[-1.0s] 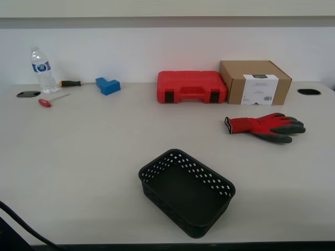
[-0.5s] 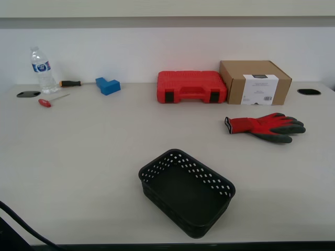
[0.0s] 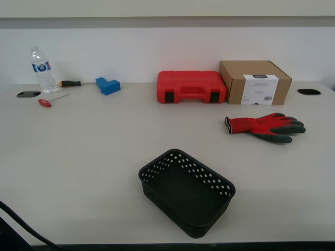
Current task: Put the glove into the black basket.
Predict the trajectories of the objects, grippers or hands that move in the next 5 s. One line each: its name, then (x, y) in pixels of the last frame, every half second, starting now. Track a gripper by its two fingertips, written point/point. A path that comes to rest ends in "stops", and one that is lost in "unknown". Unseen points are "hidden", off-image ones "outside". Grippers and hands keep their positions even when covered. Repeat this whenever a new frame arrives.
red and black work glove: (267, 127) (267, 127) (267, 127) (267, 127) (267, 127) (267, 127) (267, 127) (269, 129) (269, 128) (261, 112) (233, 100)
robot's right gripper: outside outside outside (323, 28)/(323, 28) (292, 89)/(292, 89) (288, 111)/(288, 111) (279, 119)/(286, 119) (279, 127)/(285, 127) (275, 132)/(275, 132) (273, 99)/(273, 99) (246, 54)/(246, 54)

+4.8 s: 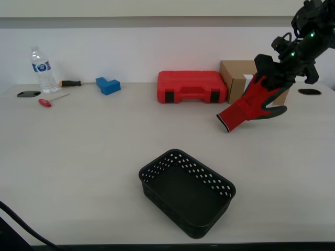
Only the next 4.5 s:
red and black work glove: (254, 102) (211, 98) (166, 105) (173, 151) (176, 172) (177, 178) stops
robot's right gripper: (265, 86)/(265, 86) (235, 51)/(235, 51) (181, 75)/(182, 75) (191, 129)/(191, 129) (188, 146)/(188, 146) (187, 142)/(194, 141) (210, 54)/(217, 54) (246, 35)/(253, 35) (246, 34)/(253, 35) unknown

